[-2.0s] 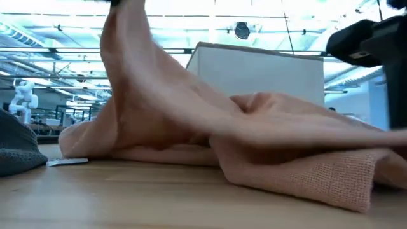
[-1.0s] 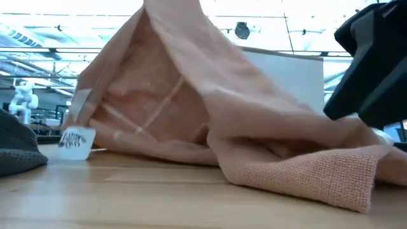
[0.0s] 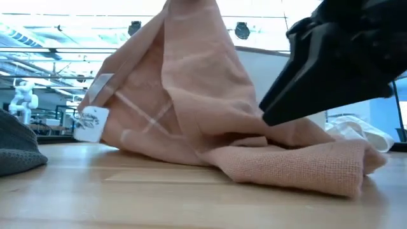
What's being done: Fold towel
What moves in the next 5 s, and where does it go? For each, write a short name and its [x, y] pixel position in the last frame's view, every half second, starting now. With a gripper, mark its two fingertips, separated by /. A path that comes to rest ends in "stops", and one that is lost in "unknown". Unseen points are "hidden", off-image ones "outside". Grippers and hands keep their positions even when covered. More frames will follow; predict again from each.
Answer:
pink towel with white stripes: [213, 114] [210, 114] [200, 111] [198, 111] [197, 111] [198, 111] [197, 111] [199, 111] [210, 109] [218, 110] [234, 84]
robot's right gripper: [269, 120]/[265, 109] [278, 129]/[264, 122] [236, 164]/[235, 151] [238, 155]/[237, 143] [237, 141]/[238, 131] [243, 149]/[242, 139] [242, 161]/[241, 156] [250, 147]/[250, 147] [315, 46]/[315, 46] [383, 89]/[383, 89] outside

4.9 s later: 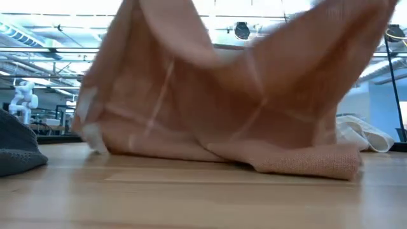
pink towel with white stripes: [226, 92] [241, 63] [222, 62] [214, 73] [203, 86] [187, 110] [174, 157] [184, 162] [184, 162] [186, 155] [193, 116]
dark gray towel: [16, 145] [16, 145] [16, 146] [15, 150] [14, 153] [14, 153] hidden hidden hidden hidden [29, 153]
robot's left gripper: outside outside outside outside outside outside outside [39, 13]/[31, 13] [36, 0]/outside outside outside
robot's right gripper: outside outside outside outside outside outside outside [399, 61]/[342, 71] outside/[353, 153] [350, 179]/[329, 170] [363, 116]/[362, 116]

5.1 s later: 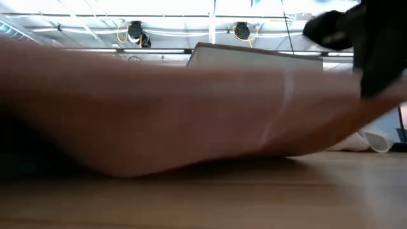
pink towel with white stripes: [194, 111] [200, 84] [207, 86] [213, 89] [213, 92] [213, 98] [213, 106] [213, 113] [213, 118] [213, 121] [229, 141]
dark gray towel: [29, 153] [32, 154] [37, 155] [42, 156] [43, 157] [43, 159] [43, 161] [43, 163] [43, 164] [43, 164] [33, 164]
robot's left gripper: outside outside [154, 32]/[142, 31] [129, 82]/[121, 87] [126, 85]/[116, 89] [117, 97]/[85, 96] [123, 110]/[80, 104] [109, 132]/[83, 130] [105, 138]/[102, 138] [163, 76]/[163, 77] [145, 79]/[145, 79]
robot's right gripper: [365, 95]/[365, 95] [383, 42]/[383, 42] [376, 54]/[376, 54] outside outside outside outside outside outside stops

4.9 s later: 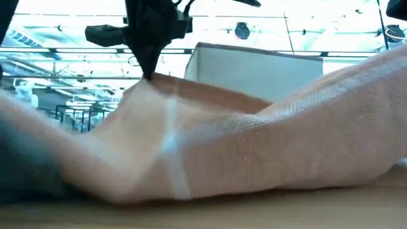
pink towel with white stripes: [229, 140] [229, 148] [229, 148] [227, 151] [226, 155] [234, 134] [248, 99] [235, 57] [254, 44] [258, 41] [249, 48]
dark gray towel: [33, 164] [33, 164] [33, 164] [31, 166] [29, 168] [43, 167] [67, 164] stops
robot's left gripper: [146, 77]/[146, 77] [145, 76]/[132, 80] [89, 50]/[46, 34] [20, 66]/outside [13, 90]/outside [57, 118]/[12, 126] [104, 35]/[103, 35] outside outside outside outside

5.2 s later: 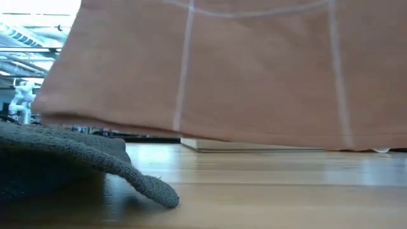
pink towel with white stripes: [245, 51] [258, 48] [242, 80] [226, 111] [229, 102] [233, 99] [240, 119] [247, 138] [251, 151] stops
robot's left gripper: outside outside [91, 16]/[91, 16] [61, 66]/[58, 65] [38, 50]/[33, 49] [90, 63]/[88, 63] [132, 75]/[131, 75] [139, 107]/[138, 107] [158, 106]/[156, 110] [156, 105]/[155, 110] [180, 101]/[177, 101]
robot's right gripper: outside outside outside outside outside outside outside outside outside outside outside/[402, 88]

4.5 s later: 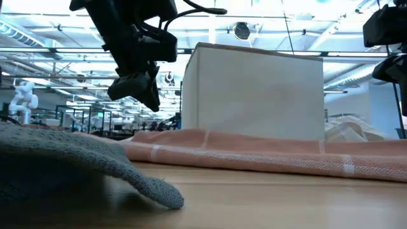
pink towel with white stripes: [251, 154] [251, 154] [251, 154] [251, 154] [251, 154] [251, 154] [251, 155] [270, 146] [264, 140] [258, 146] [258, 146]
robot's left gripper: [156, 105]/[155, 110] [180, 101]/[177, 101] [222, 43]/[219, 39] [262, 103]/[262, 104] [290, 102]/[292, 103] [264, 139]/[263, 144] [248, 158]/[246, 163] [246, 160]/[243, 165] stops
robot's right gripper: outside outside/[402, 88] outside outside outside outside outside outside [278, 85]/[278, 85] [268, 124]/[258, 119] [359, 63]/[327, 61]

